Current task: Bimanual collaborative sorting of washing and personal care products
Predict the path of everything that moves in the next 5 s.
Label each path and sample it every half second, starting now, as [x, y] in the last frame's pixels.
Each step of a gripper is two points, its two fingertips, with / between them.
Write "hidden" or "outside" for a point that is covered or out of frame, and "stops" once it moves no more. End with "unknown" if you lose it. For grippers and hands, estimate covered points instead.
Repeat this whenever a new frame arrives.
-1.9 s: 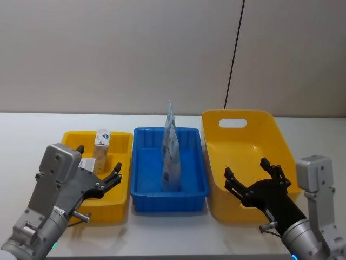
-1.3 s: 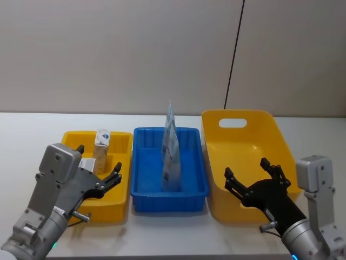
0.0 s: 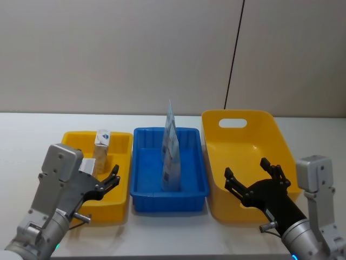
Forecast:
white box with red pattern: [86, 179] [86, 179] [86, 179] [86, 179] [86, 179] [86, 179] [86, 179] [86, 179] [87, 179] [87, 174] [87, 163]
robot's left gripper: [79, 153]/[114, 168] [74, 164]/[108, 175] [74, 184]/[107, 197] [69, 192]/[102, 204] [64, 189]/[98, 200] [66, 184]/[99, 194] [68, 176]/[101, 185] [70, 171]/[102, 180] [76, 169]/[102, 177] [82, 170]/[94, 174] [81, 160]/[93, 164]

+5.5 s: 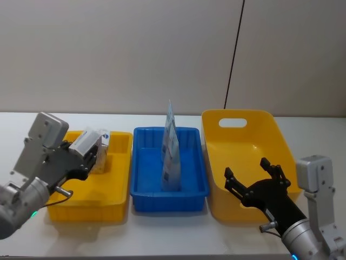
white box with red pattern: [87, 152] [92, 153] [104, 165] [125, 180] [147, 186] [155, 189] [159, 192] stops
robot's left gripper: [82, 141]/[94, 148] [88, 139]/[99, 149] [100, 150]/[109, 162] [124, 165]/[130, 180] [149, 171]/[153, 186] [158, 174]/[162, 188] [160, 176]/[163, 191] stops
robot's right gripper: [227, 170]/[261, 159] [227, 170]/[261, 159] [227, 170]/[261, 159] [227, 170]/[261, 159] [227, 170]/[261, 159] [227, 170]/[261, 159] [225, 168]/[259, 157] [218, 166]/[249, 149] [211, 174]/[235, 150] [207, 187]/[223, 157] [204, 198]/[210, 163]

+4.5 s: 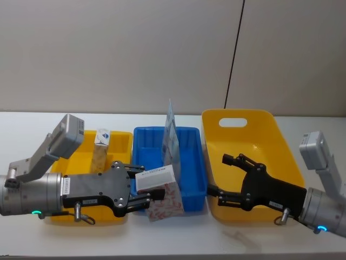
white box with red pattern: [159, 193] [159, 193] [159, 193] [159, 193] [159, 193] [158, 192] [158, 191] [158, 190] [161, 188] [175, 188] [197, 185]
robot's left gripper: [161, 177]/[164, 192] [161, 177]/[164, 192] [161, 177]/[164, 192] [161, 177]/[164, 192] [161, 177]/[164, 192] [161, 177]/[164, 192] [161, 177]/[164, 192] [161, 176]/[165, 193] [160, 168]/[167, 203] stops
robot's right gripper: [207, 187]/[223, 157] [204, 198]/[210, 163] [195, 209]/[195, 170] [185, 215]/[185, 173] [175, 213]/[177, 172] [164, 213]/[167, 171] [154, 207]/[156, 175] [153, 202]/[153, 186] [155, 201]/[155, 186] [170, 202]/[170, 187] [190, 198]/[191, 183]

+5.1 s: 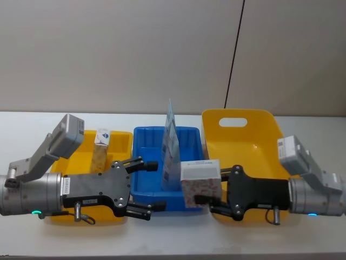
white box with red pattern: [201, 184] [225, 170] [248, 152] [260, 137] [264, 127] [259, 119] [247, 112] [248, 128] [249, 145] [250, 161] [250, 161]
robot's right gripper: [195, 196]/[196, 181] [219, 181]/[222, 168] [239, 162]/[244, 151] [251, 145]/[259, 137] [256, 134]/[266, 128] [254, 124]/[265, 120] [239, 118]/[250, 115] [229, 113]/[240, 111] [221, 110]/[245, 104] [213, 106]/[243, 97] [209, 107]/[240, 96]

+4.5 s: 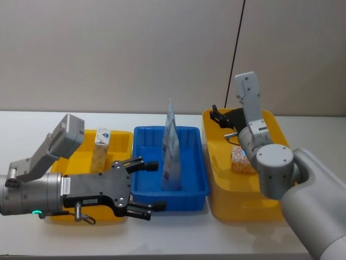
robot's right gripper: [213, 106]/[243, 97] [209, 107]/[240, 96] [208, 125]/[240, 113] [206, 142]/[238, 128] [202, 152]/[234, 136] [189, 157]/[219, 140] [172, 160]/[201, 143] [163, 156]/[191, 140] [159, 149]/[181, 137] [166, 143]/[174, 138] [172, 140]/[173, 140]

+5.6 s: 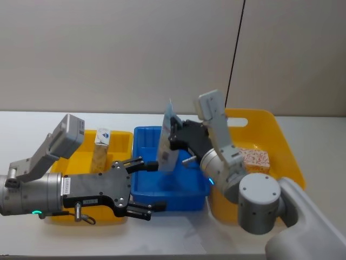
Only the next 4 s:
light blue refill pouch: [169, 140] [183, 114] [214, 109] [228, 121] [237, 137] [254, 163] [265, 180] stops
robot's right gripper: [172, 115]/[173, 115] [190, 89]/[191, 89] [224, 88]/[225, 87] [243, 97]/[244, 97] [242, 112]/[243, 112] [235, 120]/[248, 115] [223, 109]/[252, 100] [210, 114]/[241, 99] unknown

